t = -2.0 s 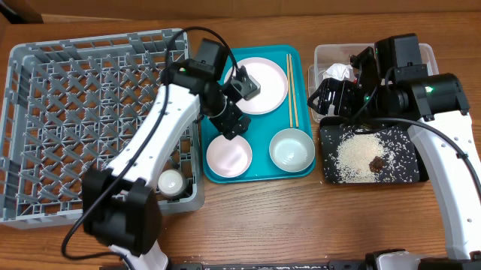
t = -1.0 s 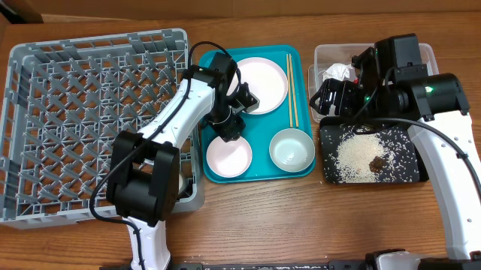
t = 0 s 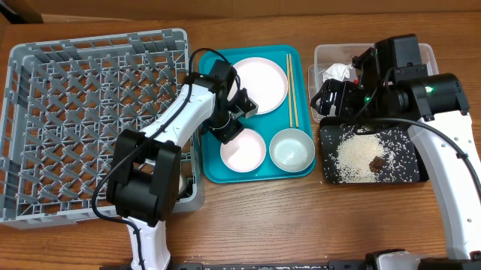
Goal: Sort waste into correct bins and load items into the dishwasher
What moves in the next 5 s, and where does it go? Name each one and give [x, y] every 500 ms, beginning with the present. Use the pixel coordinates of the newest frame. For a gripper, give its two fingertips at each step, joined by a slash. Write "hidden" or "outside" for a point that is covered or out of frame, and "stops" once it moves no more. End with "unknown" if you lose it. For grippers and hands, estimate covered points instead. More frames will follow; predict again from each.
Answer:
small pink bowl: [243, 150] [245, 128] [217, 94] hidden hidden [143, 49] [143, 48] [147, 52] [155, 59] [164, 69] [169, 73]
robot's left gripper: [231, 137]/[231, 138] [232, 121]/[232, 121] [203, 85]/[203, 85] [121, 55]/[121, 55] [104, 50]/[104, 50] [133, 49]/[133, 49] [132, 43]/[132, 43] [135, 47]/[135, 47] [143, 45]/[157, 53] [155, 56]/[173, 71] [162, 68]/[193, 83]

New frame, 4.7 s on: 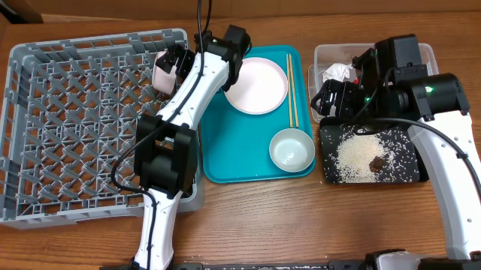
pale grey bowl: [292, 150] [292, 150] [292, 150] [292, 150] [292, 150] [292, 150] [291, 151] [288, 151] [267, 125] [193, 103] hidden
robot's left gripper: [157, 64]/[182, 82] [181, 66]/[220, 75] [227, 87]/[264, 89] [258, 113]/[289, 115] [257, 136]/[282, 138] [265, 142]/[286, 144] [266, 148]/[280, 149] [267, 151]/[267, 151] [254, 127]/[254, 127] [161, 109]/[161, 108] [85, 117]/[85, 117]

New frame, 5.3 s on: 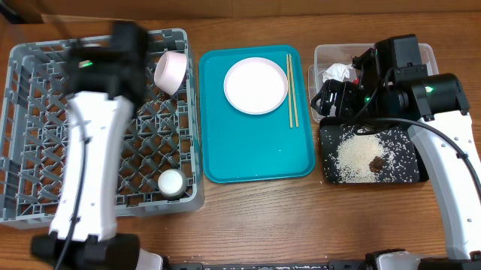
pale grey bowl: hidden [144, 91] [151, 95] hidden hidden [129, 122] [141, 110] [142, 111] [149, 113] [162, 119] [172, 126]
robot's left gripper: [79, 109]/[80, 109] [131, 88]/[131, 88] [138, 93]/[138, 93] [98, 120]/[98, 120] [88, 131]/[88, 131] [115, 123]/[115, 123] [131, 108]/[131, 108] [129, 107]/[129, 107] [138, 106]/[138, 107] [147, 102]/[159, 113] [162, 110]/[187, 124]

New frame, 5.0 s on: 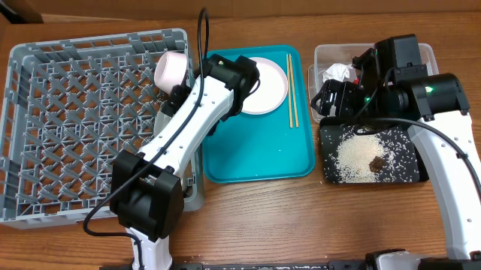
pink plate: [256, 86] [256, 86] [256, 86] [256, 86] [256, 86] [256, 86] [256, 86] [263, 91] [263, 86] [225, 70] [148, 58]
robot's left gripper: [162, 110]/[187, 124] [221, 84]/[244, 89] [237, 89]/[259, 85] [226, 103]/[243, 95] [233, 106]/[241, 101] [233, 108]/[241, 103] [234, 111]/[241, 107] [238, 107]/[238, 107] [234, 98]/[235, 98] [191, 69]/[191, 69] [108, 56]/[108, 56]

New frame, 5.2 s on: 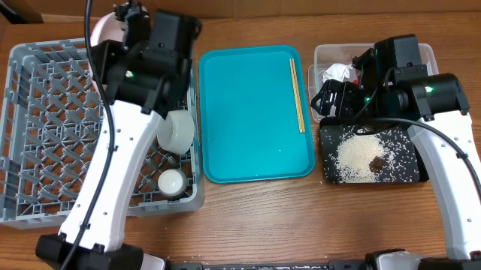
pink plate: [114, 54] [102, 58] [114, 60] [116, 61] [114, 63] [121, 73] [126, 80] stops
robot's left gripper: [90, 55]/[90, 55] [83, 52]/[83, 52] [97, 56]/[97, 56] [99, 58]/[99, 58] [95, 59]/[95, 59] [101, 61]/[133, 66] [106, 36]/[151, 39] [203, 40]/[244, 37] [251, 71]/[284, 66] [269, 85]/[300, 85] [267, 91]/[296, 91]

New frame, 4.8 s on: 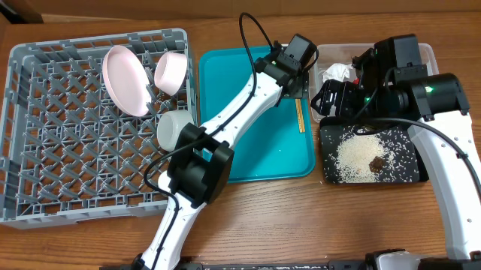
wooden chopstick: [295, 95] [295, 95] [295, 95] [289, 97] [280, 100] [272, 102] [233, 81] [173, 87] [139, 123] [141, 149] [150, 154]
robot's left gripper: [267, 86]/[297, 86] [267, 92]/[296, 93] [267, 93]/[296, 93] [268, 95]/[297, 96] [269, 104]/[282, 105] [273, 106]/[273, 106] [234, 81]/[234, 81] [172, 76]/[172, 76] [125, 132]/[125, 132] [118, 142]/[138, 140] [147, 100]/[169, 99]

